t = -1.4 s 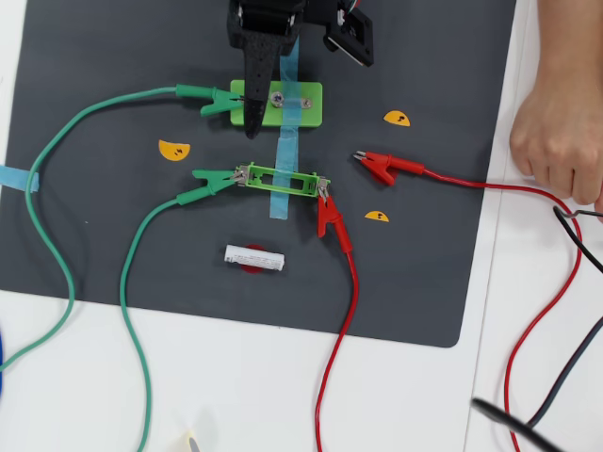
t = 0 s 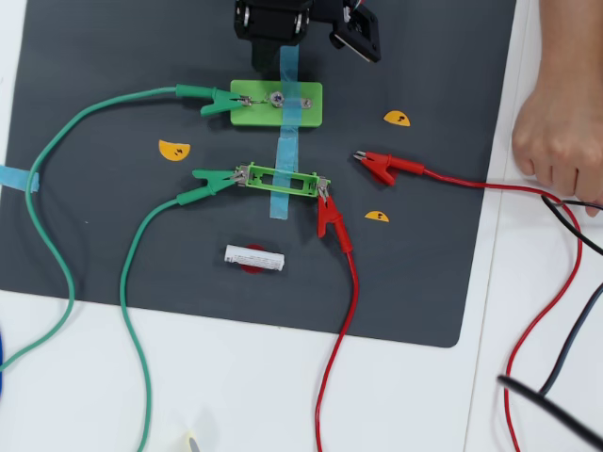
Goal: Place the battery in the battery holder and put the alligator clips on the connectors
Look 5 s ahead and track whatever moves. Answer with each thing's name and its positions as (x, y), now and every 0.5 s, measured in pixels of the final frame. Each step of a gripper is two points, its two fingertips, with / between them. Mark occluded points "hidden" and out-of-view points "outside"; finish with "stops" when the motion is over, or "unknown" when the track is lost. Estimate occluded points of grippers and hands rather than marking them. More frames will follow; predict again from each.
black robot gripper: (261, 72)/(263, 65) (261, 72)/(263, 65) (261, 72)/(263, 65) (261, 72)/(263, 65) (261, 72)/(263, 65) (261, 72)/(263, 65) (261, 72)/(263, 65) (263, 73)/(265, 66) (268, 105)/(270, 96) (273, 178)/(274, 163) (277, 251)/(278, 230)

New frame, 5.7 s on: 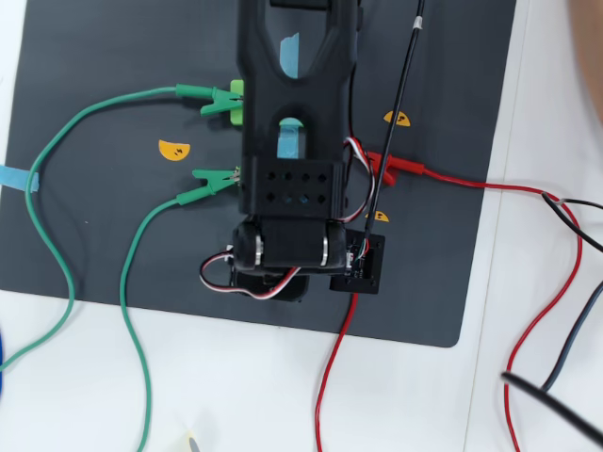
black robot gripper: (265, 271)/(267, 241) (253, 269)/(256, 240) (253, 273)/(256, 244) (253, 271)/(255, 248) (253, 266)/(255, 250) (253, 264)/(255, 249) (252, 257)/(255, 242) (253, 238)/(255, 223) (262, 209)/(265, 194) (284, 185)/(286, 170) (283, 189)/(285, 174)

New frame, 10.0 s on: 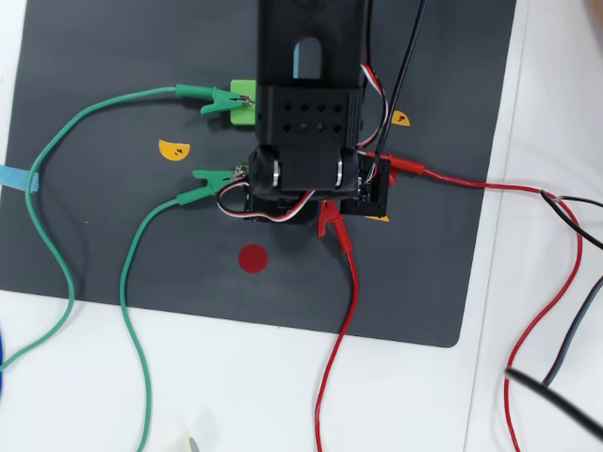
black robot gripper: (282, 191)/(284, 172) (283, 187)/(285, 172) (285, 183)/(286, 172) (285, 183)/(286, 175) (286, 185)/(287, 178) (290, 175)/(291, 168) (320, 168)/(322, 158) (367, 168)/(369, 155) (399, 180)/(401, 153) (401, 198)/(406, 153) (397, 196)/(405, 153)

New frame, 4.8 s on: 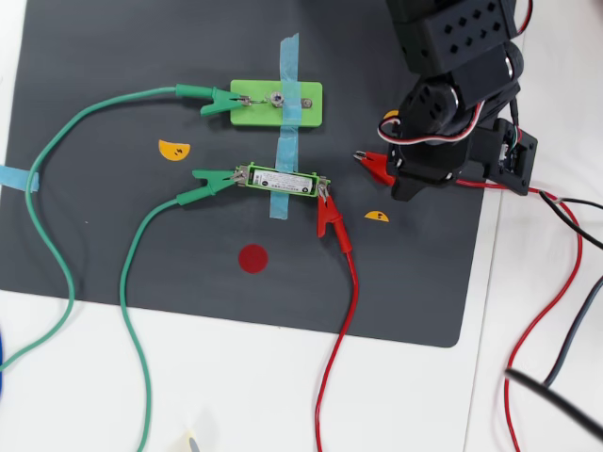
black robot gripper: (399, 198)/(405, 153) (394, 194)/(404, 152) (386, 194)/(397, 153) (380, 197)/(392, 154) (380, 197)/(391, 154) (377, 193)/(388, 153) (374, 189)/(384, 151) (375, 189)/(385, 152) (386, 190)/(394, 152) stops

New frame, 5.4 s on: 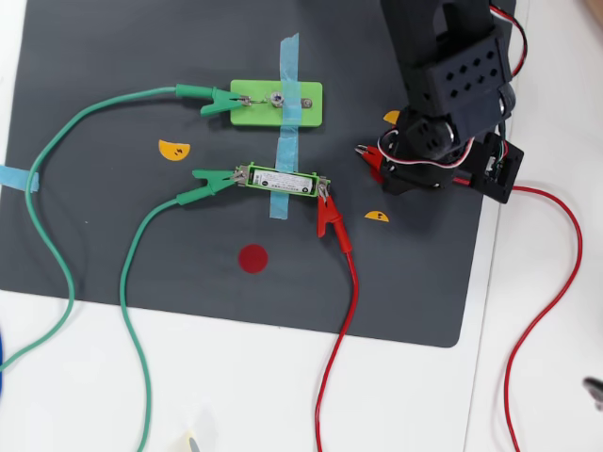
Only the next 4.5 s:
red alligator clip: (388, 163) (389, 160) (382, 157) (366, 146) (358, 127) (354, 116) (353, 114) (352, 115) (351, 116) (346, 117)
black robot gripper: (388, 191)/(398, 153) (385, 180)/(395, 150) (377, 170)/(386, 147) (364, 158)/(373, 136) (357, 139)/(367, 117) (354, 130)/(364, 108) (352, 128)/(363, 105) (351, 129)/(361, 105) (351, 130)/(360, 106) (346, 131)/(356, 107)

